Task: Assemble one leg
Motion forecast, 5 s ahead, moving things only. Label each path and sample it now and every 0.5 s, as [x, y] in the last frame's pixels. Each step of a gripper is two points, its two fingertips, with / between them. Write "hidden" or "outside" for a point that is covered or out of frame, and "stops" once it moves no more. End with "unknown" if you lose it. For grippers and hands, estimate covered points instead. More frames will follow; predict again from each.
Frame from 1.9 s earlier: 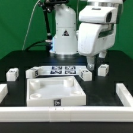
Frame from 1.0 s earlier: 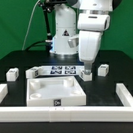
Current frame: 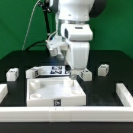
white square tabletop: [55, 92] [55, 92] [55, 92] [55, 92] [56, 92] [66, 93] [77, 94] [89, 96] [95, 97] stops
gripper: [72, 78]/[67, 71] [71, 79]/[67, 71] [60, 83]/[57, 75] [58, 88]/[55, 79] [57, 84]/[56, 83] [57, 84]/[57, 83] [74, 84]/[74, 83] [90, 88]/[90, 87] [96, 88]/[95, 87] [96, 90]/[95, 85] [97, 92]/[94, 83]

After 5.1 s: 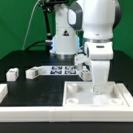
gripper: [97, 92]/[94, 83] [100, 77]/[99, 70] [99, 75]/[100, 69] [93, 73]/[107, 69] [94, 72]/[111, 70] [94, 68]/[110, 70] [92, 68]/[109, 70] [92, 66]/[109, 68] [93, 66]/[109, 68] [96, 68]/[112, 70] [100, 68]/[110, 70]

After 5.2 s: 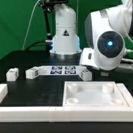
white table leg with tags: [104, 70] [104, 70] [106, 63] [108, 61] [109, 61] [113, 61] [115, 60] [113, 63] [110, 68] [110, 73] [113, 78]
gripper: [101, 69]/[109, 69] [101, 69]/[109, 69] [102, 60]/[110, 60] [106, 63]/[114, 64] [105, 61]/[113, 61] [110, 61]/[119, 60] [109, 59]/[119, 57] [108, 60]/[117, 58] [103, 68]/[113, 67] [102, 71]/[112, 69] [105, 77]/[116, 75]

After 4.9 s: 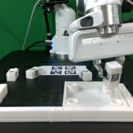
white square tabletop: [95, 97] [95, 97] [96, 96] [96, 95] stops
white table leg with tags: [112, 76] [118, 84] [119, 86] [118, 87] [116, 87] stops
gripper: [105, 75]/[115, 73] [111, 83]/[122, 81] [113, 87]/[123, 85] [112, 87]/[122, 86] [109, 88]/[125, 85] [105, 88]/[128, 85] [103, 82]/[126, 79] [106, 83]/[128, 78] [107, 83]/[128, 78] [110, 82]/[121, 80] [110, 81]/[122, 80]

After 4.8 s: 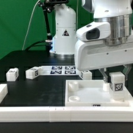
gripper: [110, 82]/[121, 80] [113, 80]/[123, 81] [113, 79]/[129, 81] [106, 83]/[131, 82] [108, 86]/[130, 82] [113, 85]/[123, 83] [113, 84]/[123, 83] [109, 84]/[120, 85] [109, 84]/[117, 86] [105, 83]/[123, 87] [106, 84]/[130, 85]

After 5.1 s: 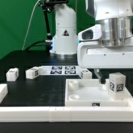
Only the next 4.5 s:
gripper: [105, 84]/[130, 84] [106, 87]/[129, 84] [111, 86]/[124, 84] [112, 86]/[123, 85] [110, 85]/[121, 86] [112, 84]/[120, 87] [113, 84]/[119, 86] [107, 84]/[129, 86] [106, 85]/[132, 85] [106, 87]/[128, 84]

